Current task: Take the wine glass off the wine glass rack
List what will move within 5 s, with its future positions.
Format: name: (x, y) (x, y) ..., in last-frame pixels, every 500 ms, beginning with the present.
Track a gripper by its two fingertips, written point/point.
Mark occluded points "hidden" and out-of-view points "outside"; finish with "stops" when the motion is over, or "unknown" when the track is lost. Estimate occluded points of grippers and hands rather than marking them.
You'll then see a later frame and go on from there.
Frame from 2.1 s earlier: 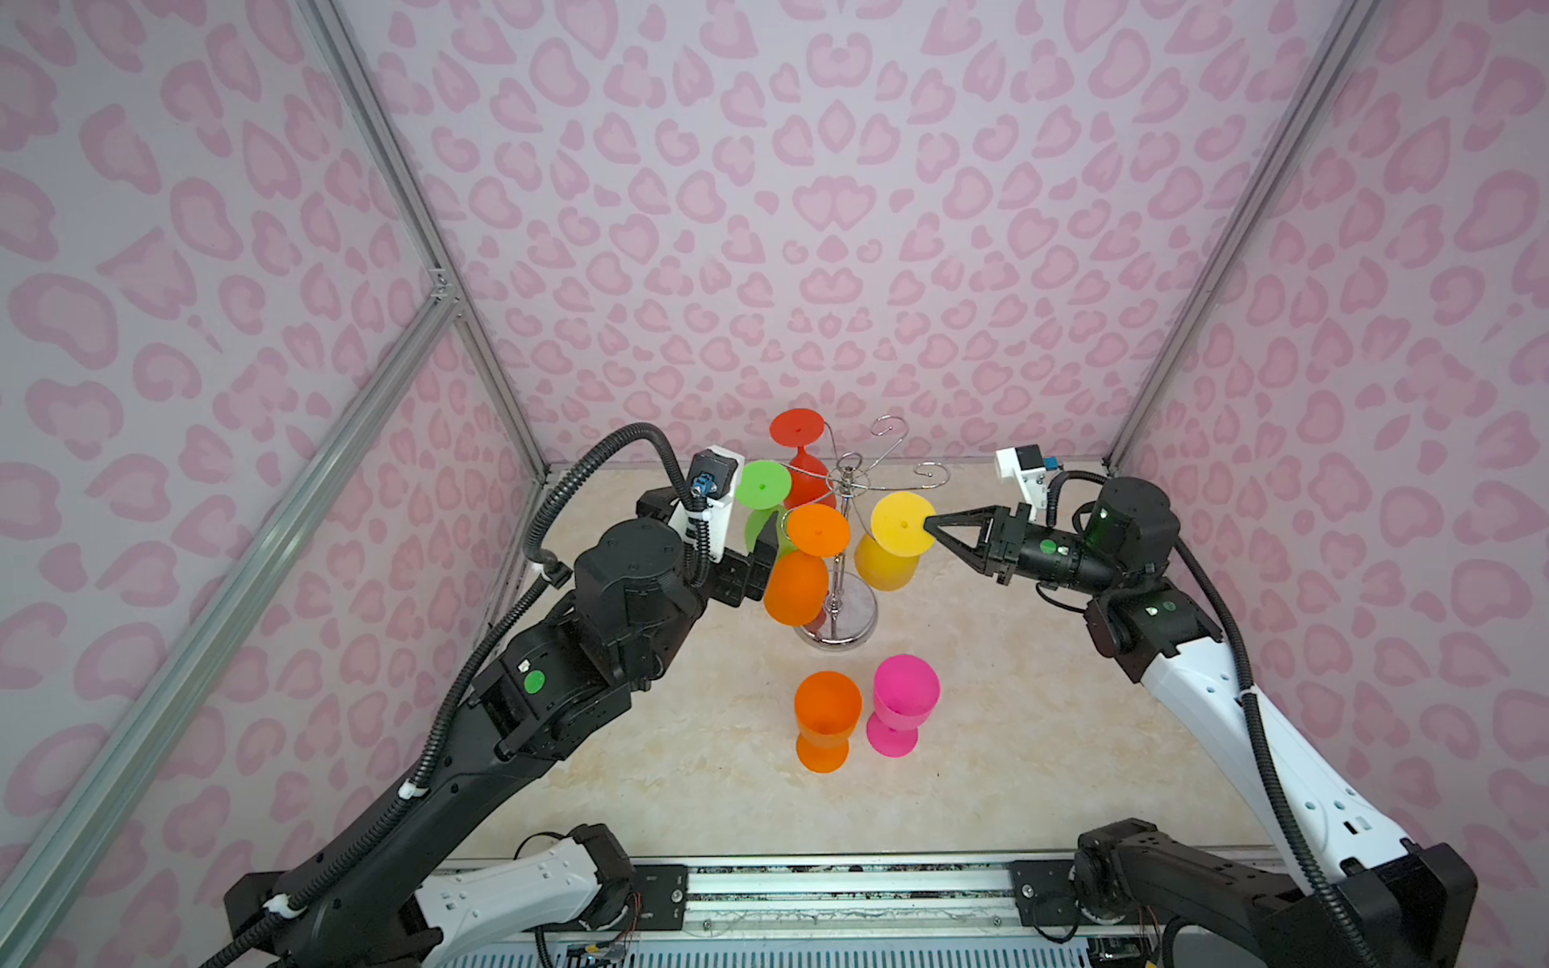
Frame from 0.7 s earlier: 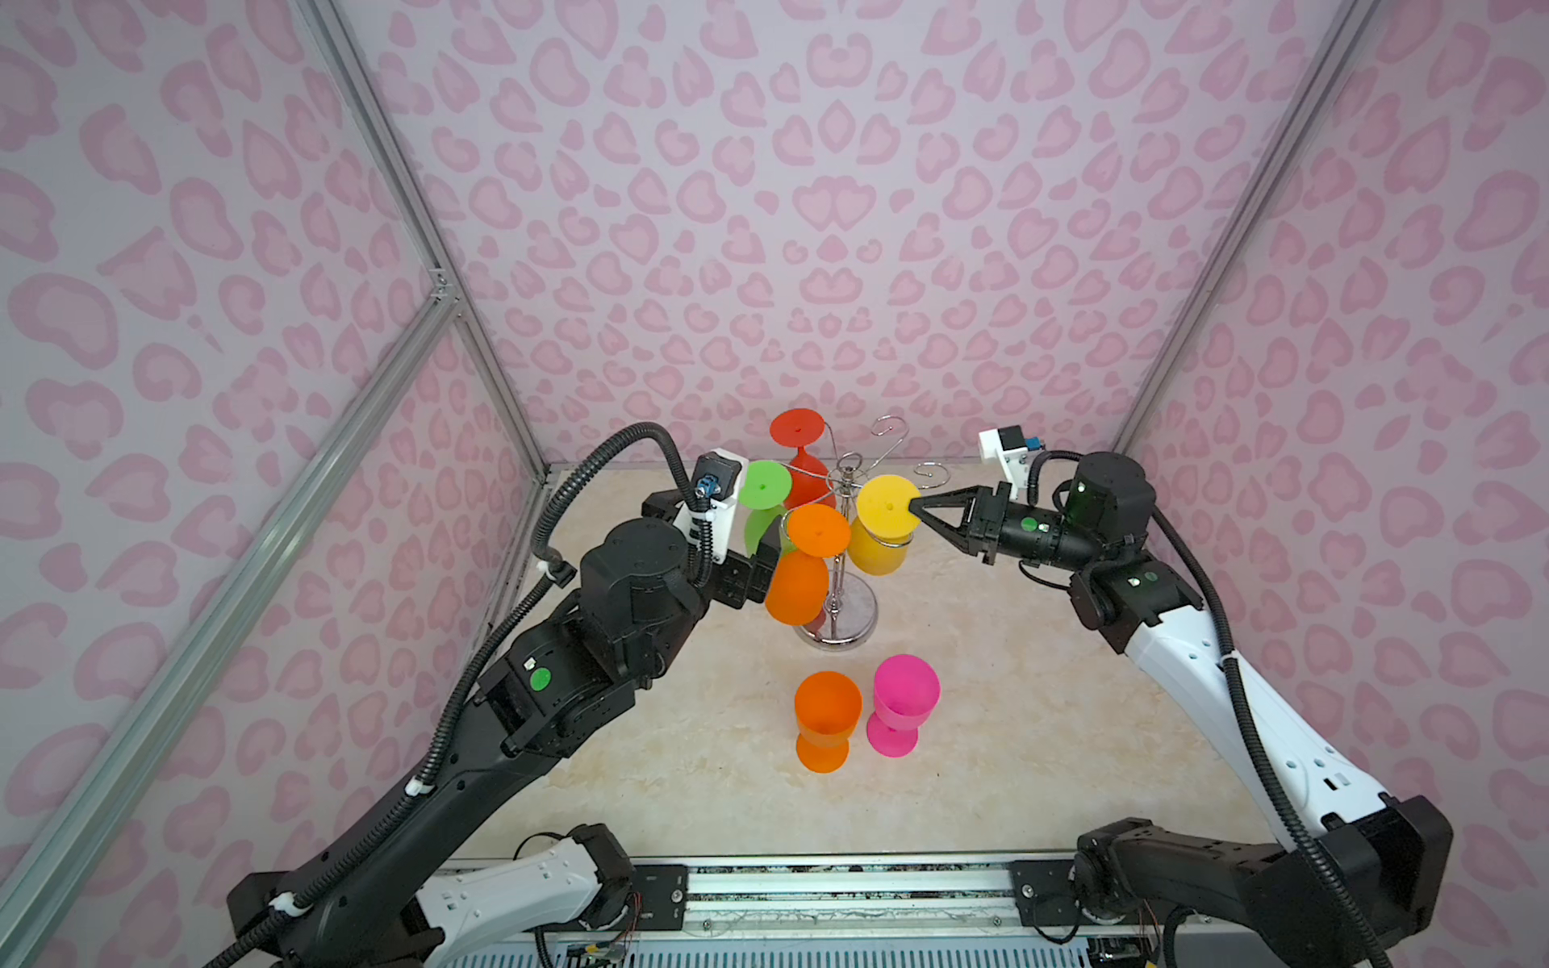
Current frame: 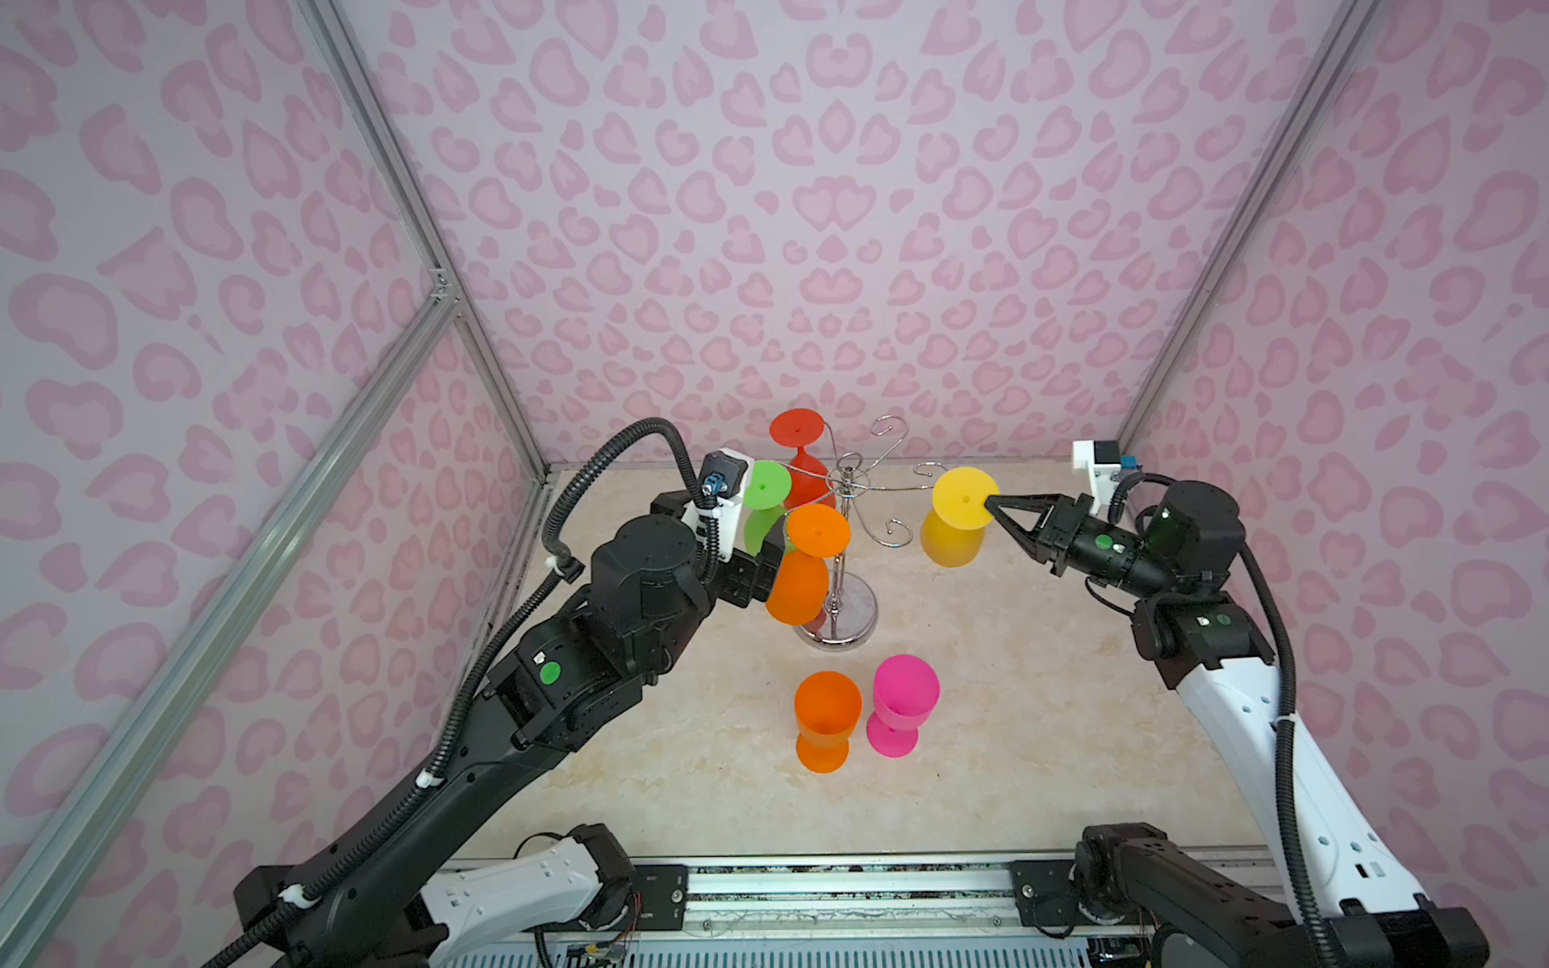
yellow wine glass: (959, 520) (1027, 451) (968, 397) (877, 382) (843, 393) (814, 403) (807, 408) (806, 415) (791, 442) (771, 474) (741, 530)
robot's left gripper: (710, 488)/(780, 518) (739, 479)/(807, 507) (759, 456)/(804, 474) (772, 433)/(797, 457) (766, 418)/(788, 446) (774, 427)/(785, 445) (773, 438)/(778, 448) (770, 447)/(773, 453) (770, 454)/(771, 457) (758, 475)/(758, 478) (708, 577)/(710, 579)
robot's right gripper: (986, 501)/(986, 502) (1073, 453)/(1073, 453) (1035, 397)/(1034, 397) (950, 396)/(948, 396) (923, 407)/(922, 407) (916, 400)/(915, 401) (915, 389)/(914, 389) (916, 382)/(915, 382) (928, 371)/(914, 377) (985, 360)/(960, 369) (1001, 379)/(981, 388)

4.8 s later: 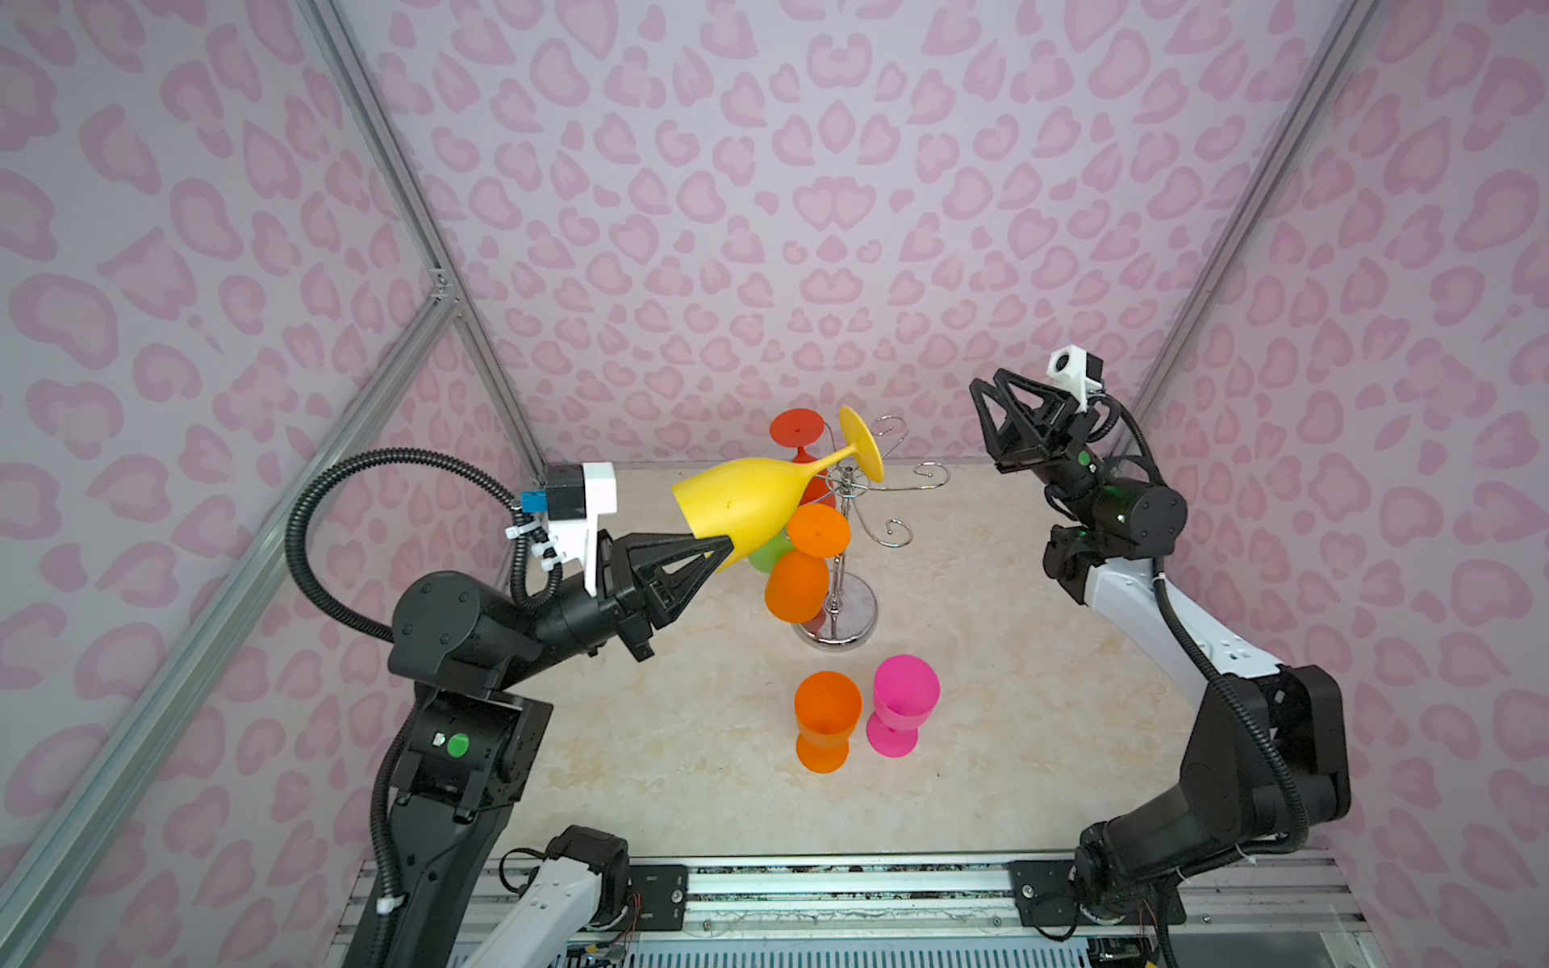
yellow wine glass: (760, 494) (712, 585) (691, 644) (708, 674) (734, 690) (748, 690) stops
robot's left gripper: (728, 536)/(729, 539) (695, 628)/(697, 630) (690, 659)/(693, 660) (717, 691)/(720, 692) (742, 700)/(745, 702) (745, 693)/(757, 698) (731, 678)/(769, 695) (730, 619)/(780, 638) (764, 555)/(805, 547) (787, 539)/(819, 527) (792, 535)/(822, 523)

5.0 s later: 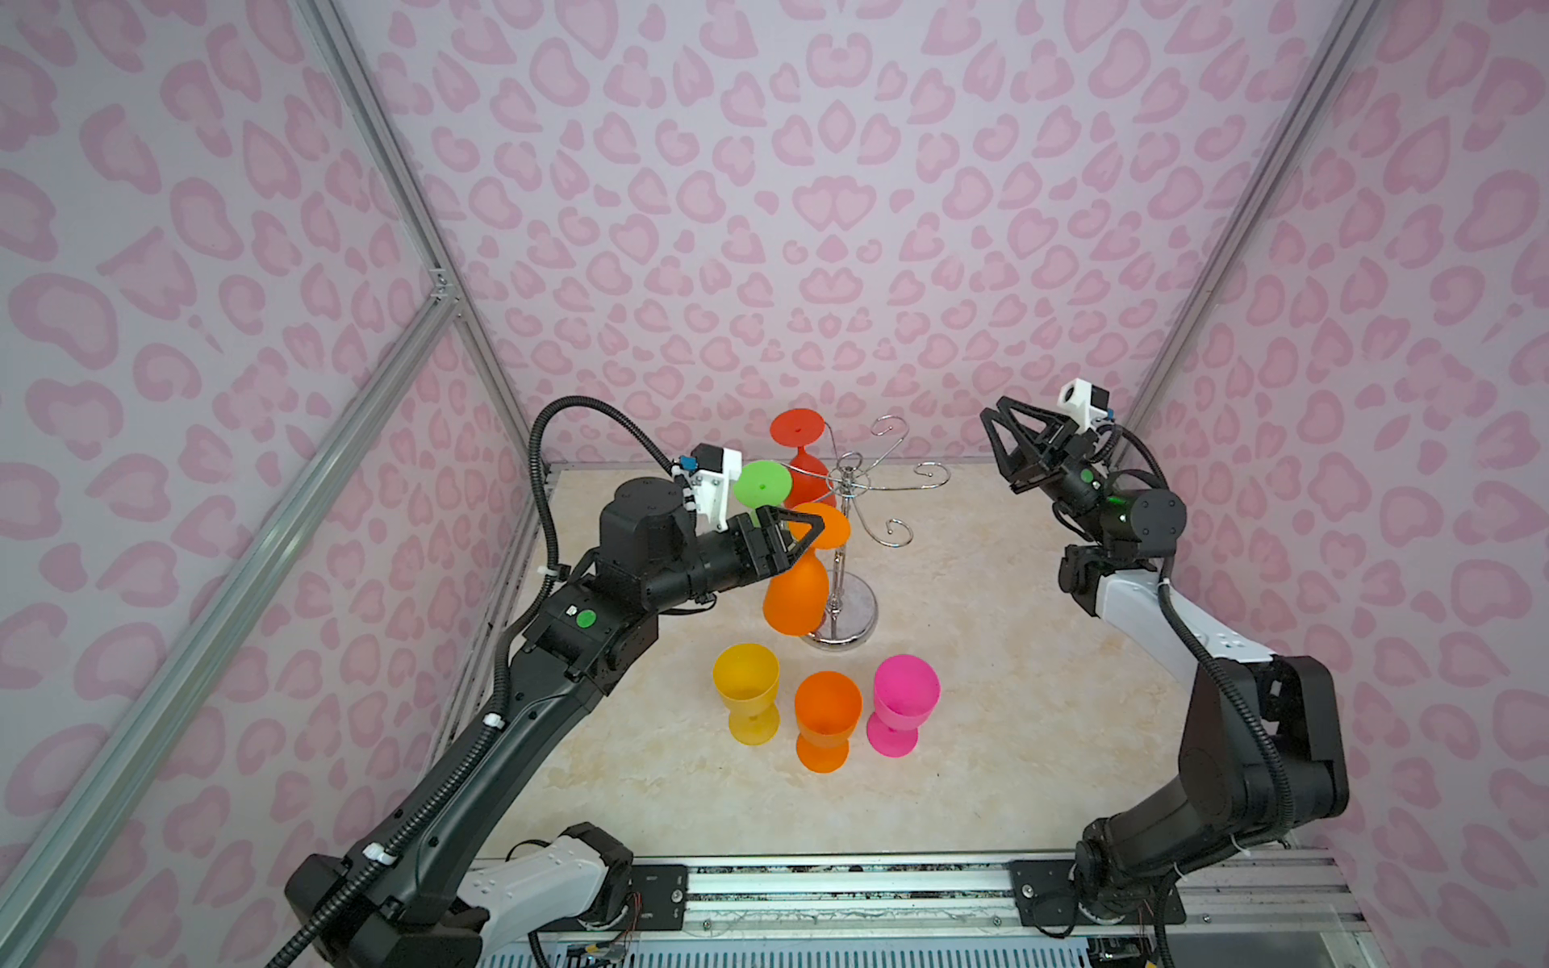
orange wine glass: (801, 578) (796, 576) (796, 581) (795, 578) (787, 563) (792, 552) stops
robot's left gripper: (792, 536)/(822, 523) (796, 535)/(821, 520) (804, 537)/(823, 523) (810, 536)/(820, 527) (811, 537)/(815, 533) (806, 536)/(808, 534) (800, 537)/(801, 535) (794, 538)/(796, 537) (786, 535)/(787, 533) (786, 531)/(788, 529) (790, 522)/(791, 520)
robot's right gripper: (1002, 400)/(987, 410) (1009, 402)/(993, 412) (1016, 404)/(999, 414) (1021, 404)/(1004, 413) (1024, 402)/(1007, 411) (1025, 400)/(1007, 409) (1024, 400)/(1006, 409) (1024, 401)/(1006, 410) (1024, 402)/(1005, 411) (1027, 403)/(1007, 413) (1036, 400)/(1006, 415)

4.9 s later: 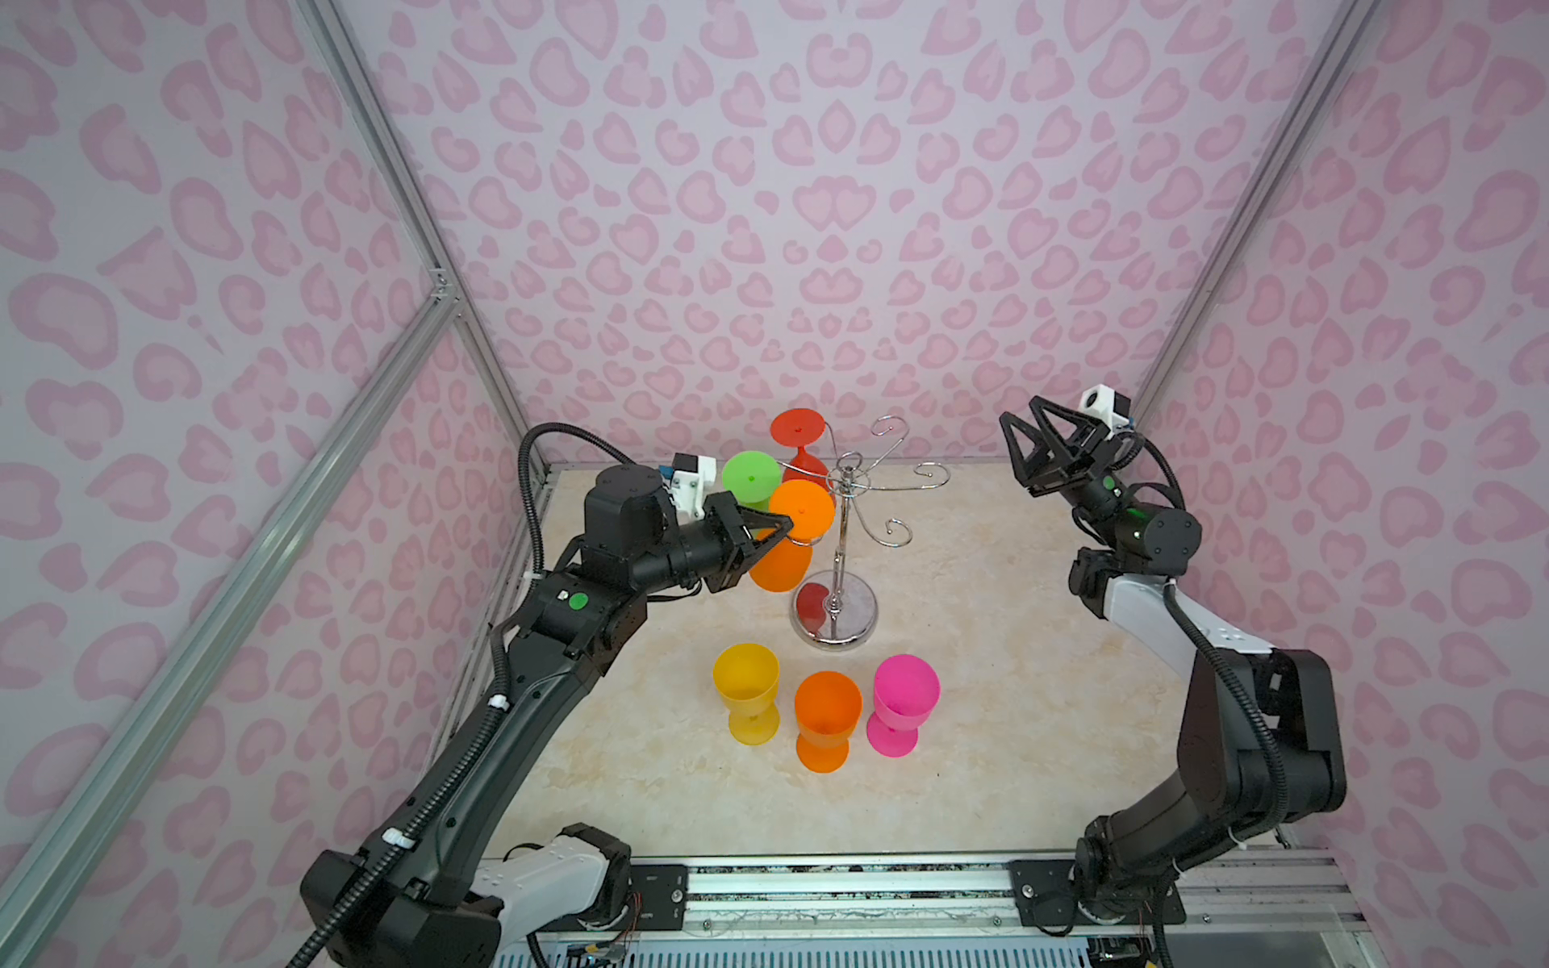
orange wine glass: (787, 542) (800, 544) (813, 546) (824, 553) (829, 570) (837, 550) (860, 485) (895, 407) (911, 400) (920, 398) (934, 401)
robot's left gripper: (789, 524)/(790, 522) (795, 520)/(796, 518) (815, 525)/(816, 522) (829, 541)/(831, 539) (829, 563)/(830, 561) (830, 576)/(831, 574) (824, 510)/(824, 510) (853, 433)/(852, 433) (854, 428)/(852, 427) (857, 417)/(855, 416) (841, 399)/(836, 397)
robot's right gripper: (1034, 400)/(1006, 414) (1036, 400)/(1006, 415) (1036, 400)/(1006, 416) (1035, 402)/(1005, 418) (1036, 402)/(1005, 418) (1044, 399)/(1010, 414) (1016, 410)/(985, 419) (975, 418)/(949, 422) (975, 413)/(951, 415) (977, 415)/(964, 414) (992, 419)/(987, 417)

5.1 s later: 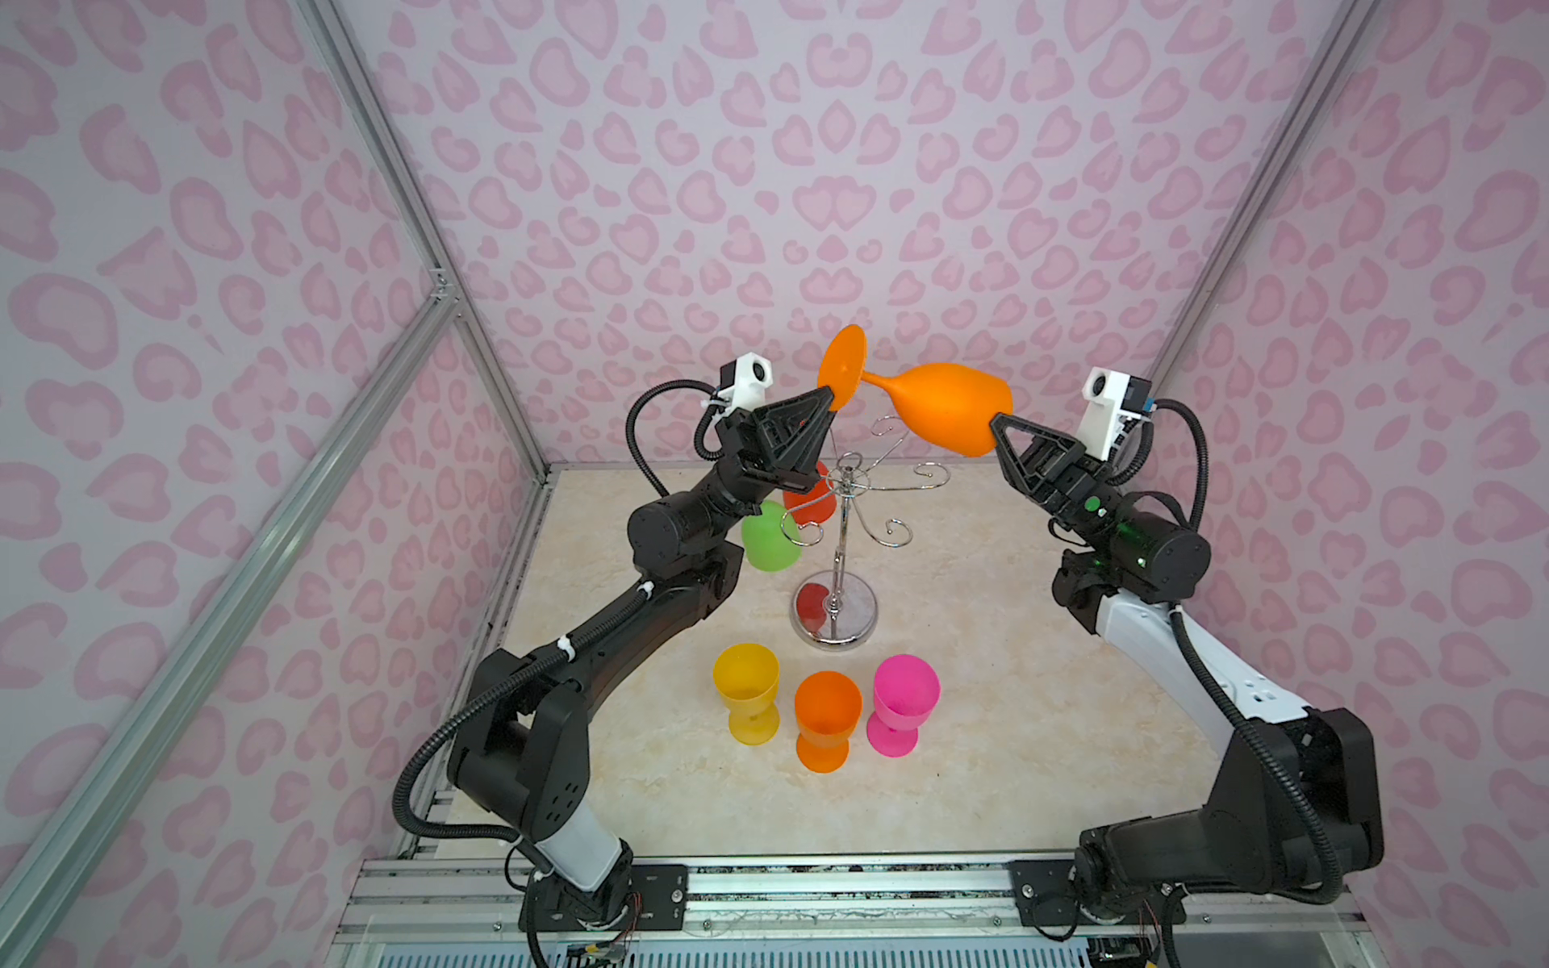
orange wine glass: (937, 402) (968, 384) (983, 417) (987, 482) (991, 547) (982, 597) (970, 619) stops
robot's left gripper: (839, 397)/(833, 395) (841, 394)/(821, 385) (851, 413)/(823, 406) (822, 427)/(825, 432) (719, 460)/(760, 466) (704, 470)/(751, 473) (703, 463)/(750, 465) (707, 459)/(754, 460) (702, 457)/(748, 455) (683, 482)/(714, 464) (707, 491)/(727, 470)
robot's right gripper: (994, 419)/(991, 418) (1004, 412)/(1003, 412) (1086, 391)/(1086, 390) (1085, 443)/(1085, 443) (1020, 530)/(1021, 530) (962, 594)/(962, 594) (953, 619)/(954, 618) (943, 623)/(953, 620) (942, 604)/(960, 599) (976, 579)/(996, 577) (1024, 549)/(1045, 553)

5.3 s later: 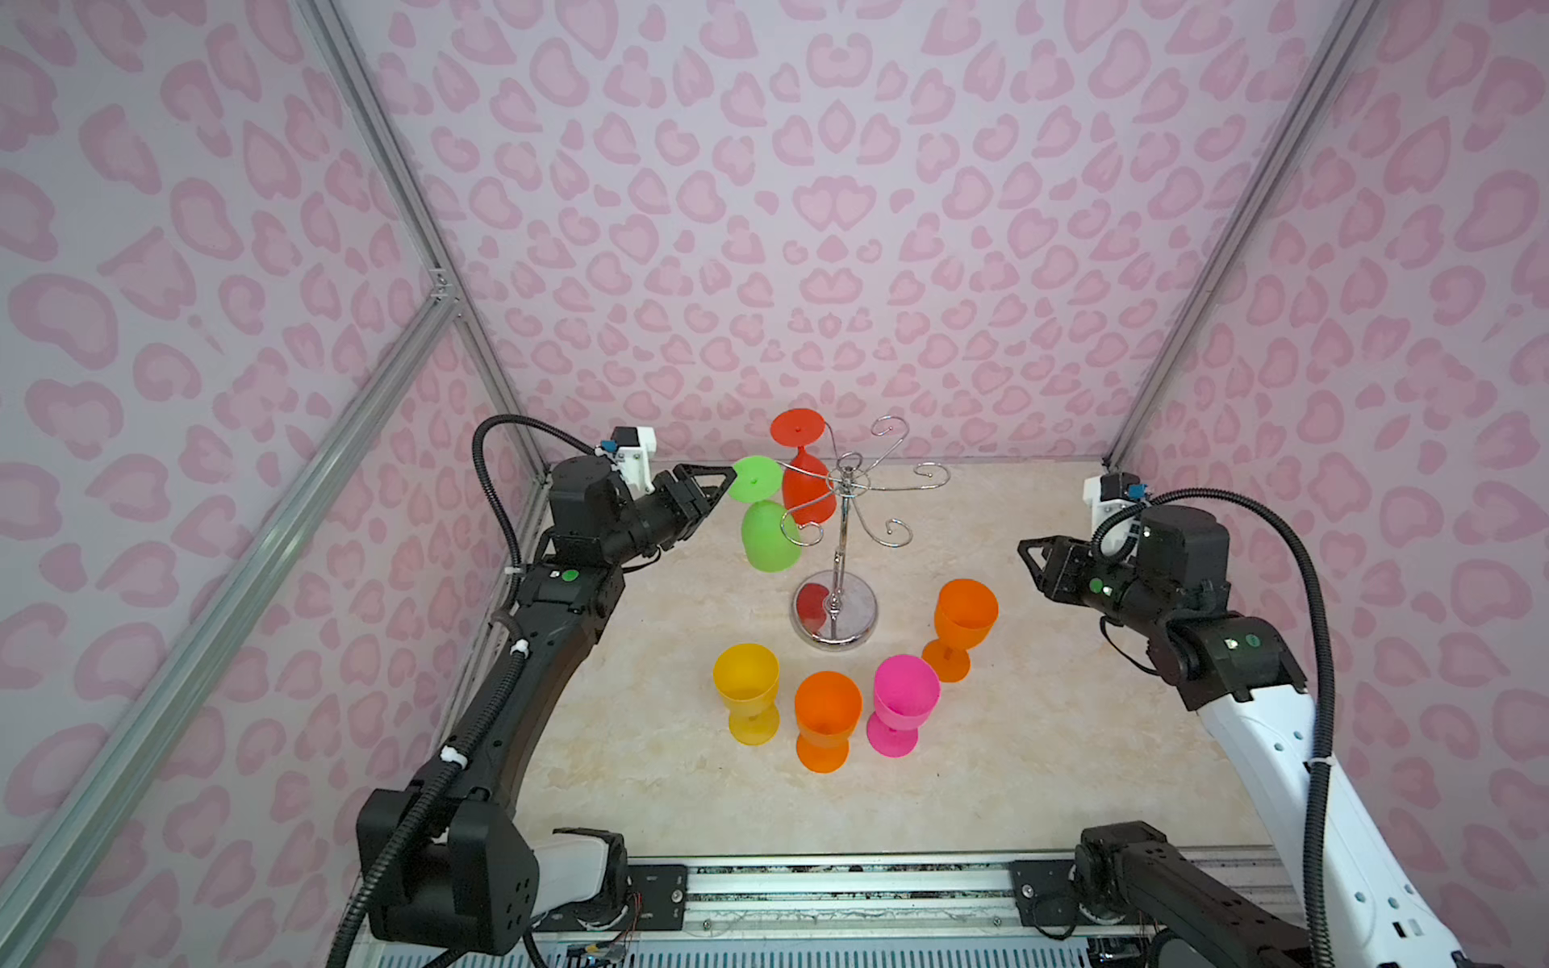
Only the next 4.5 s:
green wine glass: (767, 518) (765, 518) (755, 511) (751, 506) (756, 499) (763, 486) (772, 495) (782, 508) (753, 520) (714, 496)
robot's left gripper: (719, 490)/(733, 472) (729, 487)/(737, 475) (733, 481)/(737, 476) (736, 476)/(737, 475) (732, 470)/(733, 468) (743, 454)/(744, 452) (766, 461)/(766, 460) (764, 478)/(765, 476) (736, 491)/(737, 490) (691, 476)/(692, 475)

